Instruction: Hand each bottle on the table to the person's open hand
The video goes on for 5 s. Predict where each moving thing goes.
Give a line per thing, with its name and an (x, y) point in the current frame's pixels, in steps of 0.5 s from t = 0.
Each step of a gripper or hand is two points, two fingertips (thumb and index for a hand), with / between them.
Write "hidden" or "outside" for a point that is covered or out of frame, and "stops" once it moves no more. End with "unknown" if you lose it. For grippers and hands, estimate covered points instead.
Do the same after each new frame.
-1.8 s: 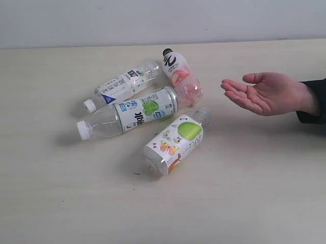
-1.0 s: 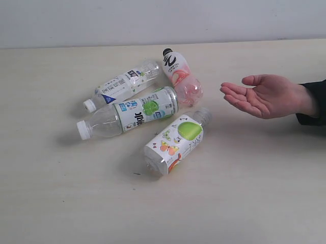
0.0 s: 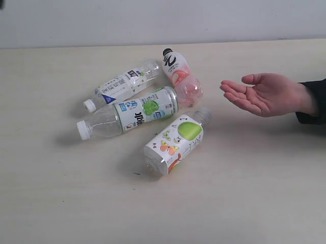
bottle with butterfly label: (177, 141) (177, 141) (177, 141) (177, 141) (177, 137) (176, 124) (187, 96) (247, 63) (269, 77) (264, 90) (262, 96)
person's hand: (242, 79)/(221, 82) (242, 80)/(221, 84) (241, 81)/(221, 85) (241, 82)/(221, 86) (241, 82)/(221, 85) (241, 81)/(221, 84) (240, 81)/(222, 84) (239, 82)/(218, 89) (240, 85)/(218, 92) (239, 91)/(216, 100) (242, 92)/(219, 105)
robot's left gripper: (8, 2)/(9, 2) (150, 105)/(151, 106) (159, 110)/(196, 136) (156, 123)/(189, 149) (156, 137)/(184, 160) (157, 137)/(179, 153) (170, 106)/(201, 116) (232, 74)/(276, 66) (258, 94)/(298, 85) (257, 109)/(293, 98) (255, 117)/(289, 105)

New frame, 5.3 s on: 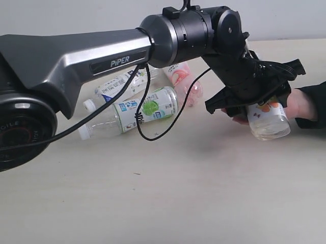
bottle with butterfly label: (261, 99) (259, 98) (257, 96) (270, 95) (290, 94) hidden hidden hidden hidden hidden hidden
person's hand: (243, 93)/(221, 108) (244, 92)/(223, 108) (248, 86)/(222, 104) (259, 81)/(233, 94) (274, 77)/(250, 82) outside outside outside outside (254, 74)/(239, 79) (244, 76)/(226, 80)
robot's left gripper: (256, 117)/(290, 104) (253, 116)/(298, 101) (250, 109)/(298, 97) (212, 87)/(257, 87) (209, 62)/(209, 63) (137, 111)/(137, 111) (96, 136)/(97, 136) (95, 133)/(95, 134) (94, 133)/(95, 133) (94, 125)/(94, 126) (96, 122)/(97, 122)

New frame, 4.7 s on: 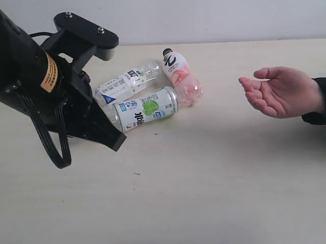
person's hand: (254, 74)/(239, 79) (235, 77)/(215, 80) (231, 79)/(211, 83) (226, 80)/(206, 85) (224, 84)/(204, 89) (224, 85)/(204, 91) (223, 86)/(204, 92) (223, 87)/(204, 93) (223, 88)/(204, 94) (224, 89)/(205, 96) (224, 90)/(206, 97)
robot's left gripper: (95, 122)/(95, 123) (97, 122)/(97, 122) (97, 122)/(97, 122) (100, 120)/(101, 120) (103, 118)/(103, 118) (108, 115)/(109, 115) (114, 122)/(114, 122) (111, 105)/(111, 105) (114, 88)/(114, 89) (124, 85)/(125, 85) (123, 85)/(131, 95)

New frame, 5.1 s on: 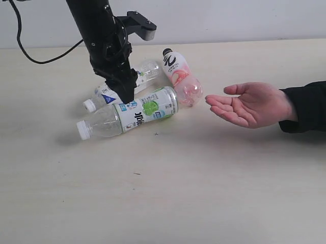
bottle with lime label: (130, 113) (130, 113) (130, 113) (130, 113) (130, 113) (130, 113) (131, 116) (130, 113) (127, 107) (169, 101) (216, 92)
robot's left gripper: (121, 84)/(133, 100) (128, 92)/(139, 117) (136, 88)/(147, 113) (138, 90)/(149, 115) (140, 98)/(151, 122) (139, 102)/(150, 126) (138, 114)/(146, 131) (135, 117)/(145, 133) (131, 107)/(146, 121) (148, 99)/(174, 108) (212, 98)/(248, 95)

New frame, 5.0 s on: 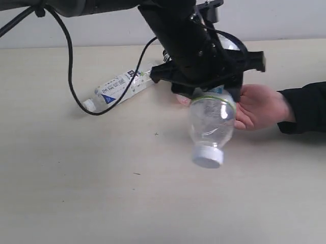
bottle with lime label: (215, 91) (230, 98) (244, 105) (253, 109) (253, 105) (259, 100) (303, 97) hidden hidden hidden hidden
person's hand: (224, 91)/(205, 99) (227, 94)/(206, 104) (230, 97)/(208, 110) (232, 99)/(206, 115) (232, 97)/(204, 114) (241, 87)/(217, 99) (290, 76)/(264, 81) outside outside outside outside
robot's left gripper: (206, 100)/(242, 98) (241, 101)/(275, 88) (243, 116)/(274, 102) (242, 115)/(277, 101) (238, 114)/(282, 100) (209, 92)/(251, 89) (186, 82)/(187, 82) (125, 94)/(125, 94) (36, 116)/(36, 116) (22, 114)/(22, 114) (22, 114)/(22, 115)

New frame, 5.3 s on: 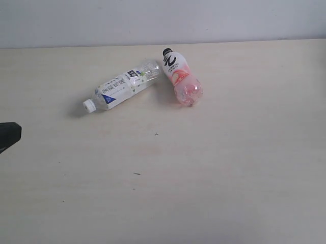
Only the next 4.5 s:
person's hand: outside outside outside outside outside (223, 75)/(198, 82) (219, 80)/(192, 88) (218, 84)/(191, 91) (217, 86)/(191, 93) (217, 87)/(191, 95)
robot's left gripper: (20, 129)/(21, 130) (22, 102)/(22, 102) (1, 35)/(2, 36) outside outside (114, 37)/(114, 37) (117, 48)/(133, 59) (115, 56)/(139, 74) (117, 79)/(139, 96) (117, 83)/(133, 93)

